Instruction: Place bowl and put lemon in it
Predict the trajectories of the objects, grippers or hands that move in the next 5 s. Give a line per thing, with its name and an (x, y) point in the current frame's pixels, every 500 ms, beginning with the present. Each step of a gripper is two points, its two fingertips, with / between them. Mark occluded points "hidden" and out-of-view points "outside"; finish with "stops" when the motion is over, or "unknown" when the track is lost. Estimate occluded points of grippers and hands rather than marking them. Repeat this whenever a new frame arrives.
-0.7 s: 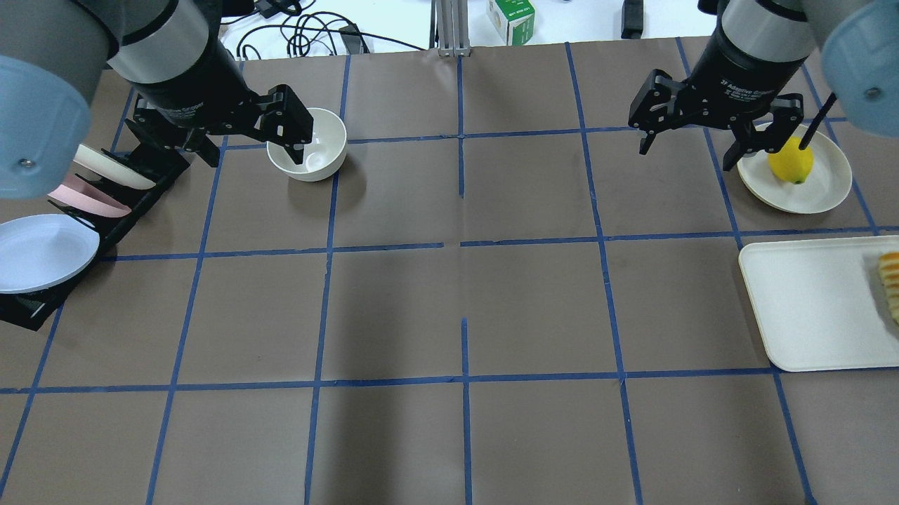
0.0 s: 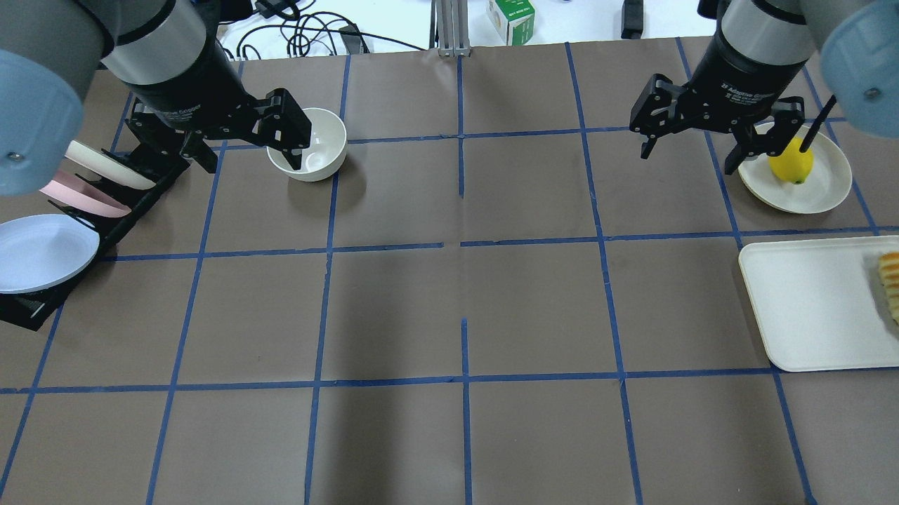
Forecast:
white bowl: (308, 144) (308, 144) (308, 144) (308, 144) (308, 144) (308, 144) (308, 144) (308, 145) (308, 150) (309, 147) (357, 163)
robot's left gripper: (219, 166)/(295, 162) (220, 166)/(296, 163) (220, 166)/(296, 163) (218, 164)/(293, 160) (213, 134)/(279, 125) (236, 134)/(289, 128) (237, 142)/(284, 138) (249, 152)/(289, 149) (272, 156)/(277, 156) (274, 148)/(274, 148) (302, 157)/(302, 157)
robot's right gripper: (647, 155)/(723, 169) (652, 158)/(726, 172) (701, 147)/(771, 162) (774, 135)/(839, 140) (793, 142)/(851, 143) (780, 153)/(835, 153) (778, 161)/(831, 160) (774, 160)/(826, 160) (775, 165)/(813, 166) (784, 162)/(821, 162) (778, 157)/(818, 159)

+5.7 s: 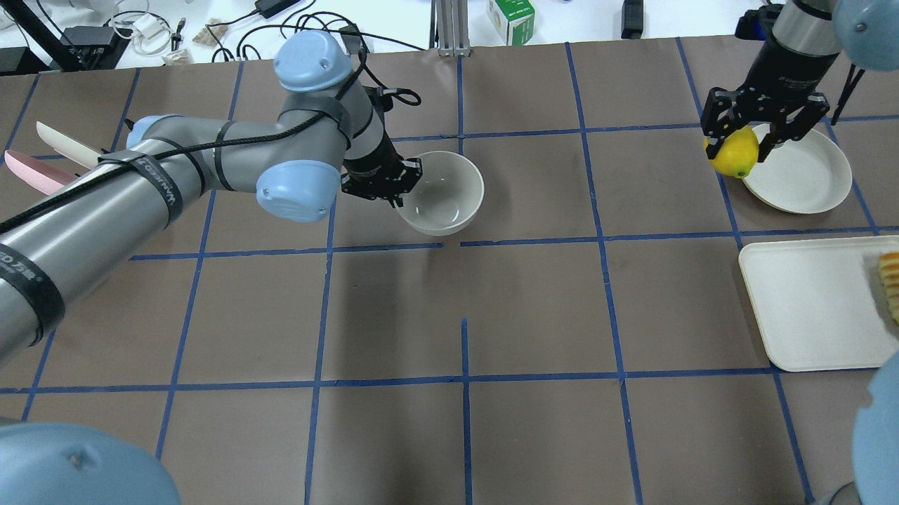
white bowl: (440, 194) (464, 224) (462, 234) stops
yellow lemon: (733, 151) (659, 159) (572, 165) (516, 187) (486, 208) (465, 226) (463, 230) (462, 240) stops
robot's left gripper: (413, 213)/(413, 213) (423, 236)/(423, 236) (406, 232)/(423, 229) (336, 231)/(397, 224) (263, 234)/(336, 230) (211, 215)/(287, 214) (205, 212)/(281, 210) stops
robot's right gripper: (689, 160)/(732, 164) (620, 163)/(664, 168) (549, 168)/(590, 173) (498, 188)/(538, 193) (456, 212)/(494, 217) (448, 233)/(485, 237) (447, 235)/(482, 239) (445, 236)/(482, 240) (439, 226)/(490, 232) (480, 199)/(537, 206) (580, 181)/(647, 185)

